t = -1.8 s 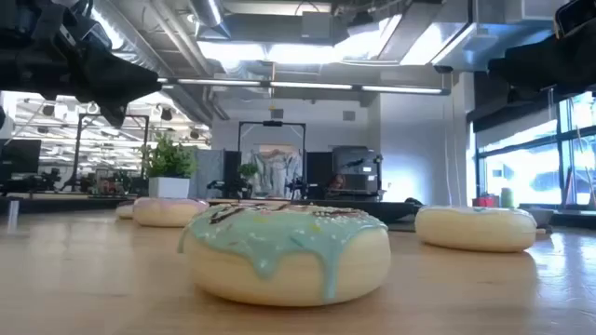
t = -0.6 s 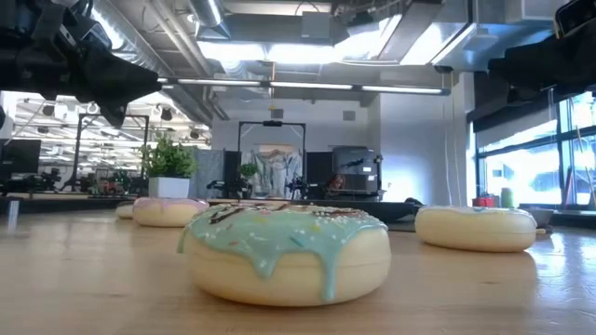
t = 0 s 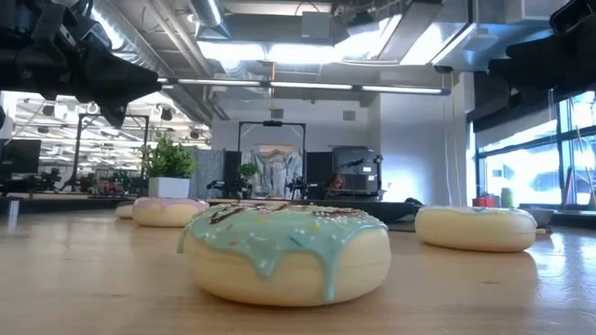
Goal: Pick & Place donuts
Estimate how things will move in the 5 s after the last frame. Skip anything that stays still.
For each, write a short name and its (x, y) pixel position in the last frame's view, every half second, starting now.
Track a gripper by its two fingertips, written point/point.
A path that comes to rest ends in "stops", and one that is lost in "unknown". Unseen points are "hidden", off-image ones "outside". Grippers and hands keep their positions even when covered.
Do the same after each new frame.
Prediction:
robot's right gripper: (507, 52)/(490, 65) (489, 83)/(477, 91) (453, 116)/(456, 128) outside outside outside outside outside outside outside (449, 143)/(449, 144)

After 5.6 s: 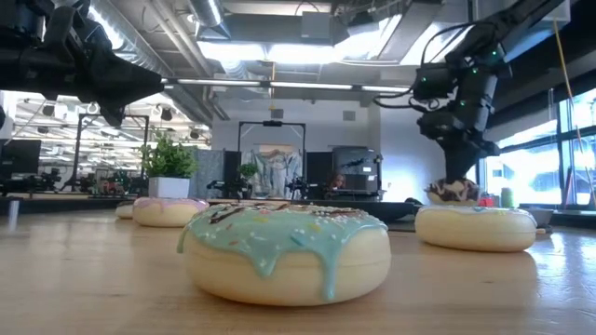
chocolate-drizzled donut: (453, 194) (447, 196) (442, 198) (440, 200) (441, 208) stops
white-iced donut with sprinkles: (476, 229) (476, 229) (476, 229) (476, 229) (476, 229) (476, 229) (476, 229) (475, 224) (476, 206) (477, 129) (496, 182)
robot's right gripper: (448, 182)/(449, 183) (442, 187)/(444, 188) (433, 190)/(434, 191) (436, 190)/(439, 192) (432, 184)/(440, 186) (436, 100)/(428, 111) (450, 153)/(439, 158) (465, 223)/(449, 223) (454, 202)/(453, 202) (473, 131)/(473, 131) (495, 179)/(495, 179)

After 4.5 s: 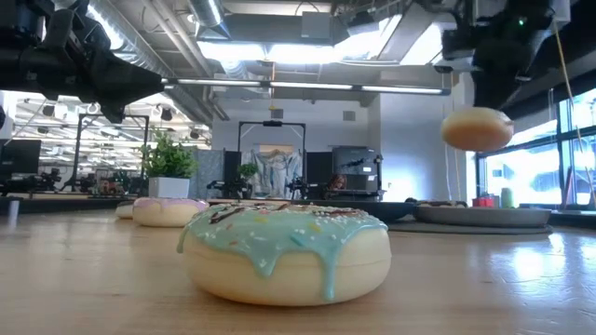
white-iced donut with sprinkles: (477, 129) (496, 182) (486, 193) (482, 201) (485, 211) stops
robot's left gripper: (164, 87)/(162, 81) (164, 87)/(162, 81) (165, 88)/(163, 82) (165, 88)/(163, 82) (165, 88)/(163, 82) (166, 78)/(164, 71) (166, 40)/(161, 31) (209, 106)/(212, 102) (238, 146)/(244, 142) (238, 165)/(244, 161) (231, 169)/(243, 163)
robot's right gripper: (473, 131)/(473, 131) (495, 179)/(495, 179) (481, 186)/(481, 186) (481, 199)/(481, 198) (481, 200)/(485, 197) (450, 146)/(458, 146) (404, 81)/(408, 89) (398, 105)/(403, 111) (405, 121)/(409, 125) (411, 125)/(415, 129) (411, 125)/(415, 129)

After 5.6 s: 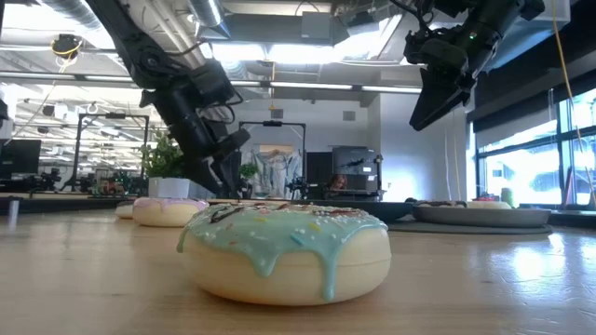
small purple donut: hidden hidden hidden (266, 176) (321, 155) (339, 192) (335, 201) (335, 201) hidden hidden hidden
robot's left gripper: (222, 195)/(233, 192) (220, 203)/(229, 200) (220, 209)/(225, 208) (266, 163)/(267, 163) (321, 150)/(321, 150) (332, 190)/(332, 190) (330, 197)/(330, 197) (327, 198)/(330, 197) (301, 172)/(307, 170) (192, 172)/(199, 173) (126, 195)/(136, 196)
robot's right gripper: (411, 125)/(415, 129) (411, 125)/(415, 129) (411, 125)/(415, 129) (411, 125)/(415, 129) (411, 125)/(415, 129) (418, 129)/(422, 133) (418, 129)/(422, 133) (418, 129)/(422, 133) (418, 129)/(422, 133) (423, 132)/(427, 136) (423, 132)/(427, 136)

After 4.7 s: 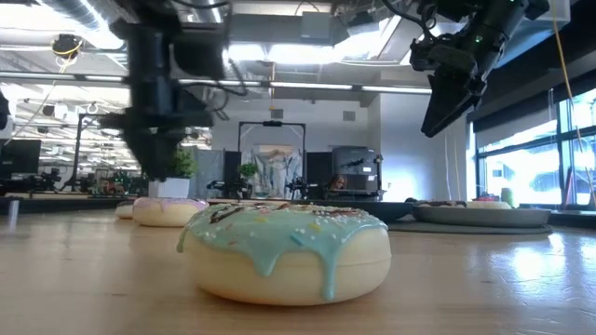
small cream donut: (130, 211) (130, 211) (130, 211) (153, 198) (267, 144) (352, 154) (347, 192) (351, 202) hidden hidden hidden
robot's left gripper: (154, 182)/(163, 183) (132, 197)/(141, 198) (126, 206)/(135, 207) (128, 211)/(131, 211) (272, 131)/(272, 131) (351, 167)/(352, 167) (339, 201)/(341, 201) (344, 205)/(346, 205) (341, 205)/(350, 204) (340, 200)/(354, 198) (312, 165)/(323, 164)
robot's right gripper: (423, 132)/(427, 136) (424, 133)/(427, 136) (424, 133)/(427, 136) (424, 133)/(427, 136) (424, 133)/(427, 136) (446, 140)/(450, 142) stops

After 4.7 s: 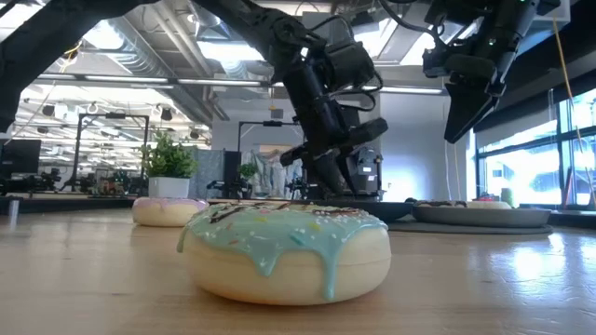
pink-iced donut: (170, 212) (170, 212) (170, 212) (170, 212) (169, 211) (194, 190) (262, 143) (367, 126) (475, 154) (491, 187) (504, 193)
robot's left gripper: (343, 194)/(356, 191) (270, 141)/(279, 142) (193, 142)/(203, 139) (173, 173)/(188, 170) (159, 200)/(175, 201) (156, 213)/(164, 214) (237, 167)/(238, 167) (356, 131)/(356, 131) (467, 154)/(467, 154) (468, 199)/(472, 199) (478, 202)/(488, 201)
robot's right gripper: (447, 140)/(450, 142) (458, 144)/(461, 145) (455, 140)/(458, 142) (424, 124)/(426, 128) (421, 122)/(423, 126) (420, 122)/(423, 125) (421, 120)/(423, 123) (424, 43)/(423, 54) outside stops

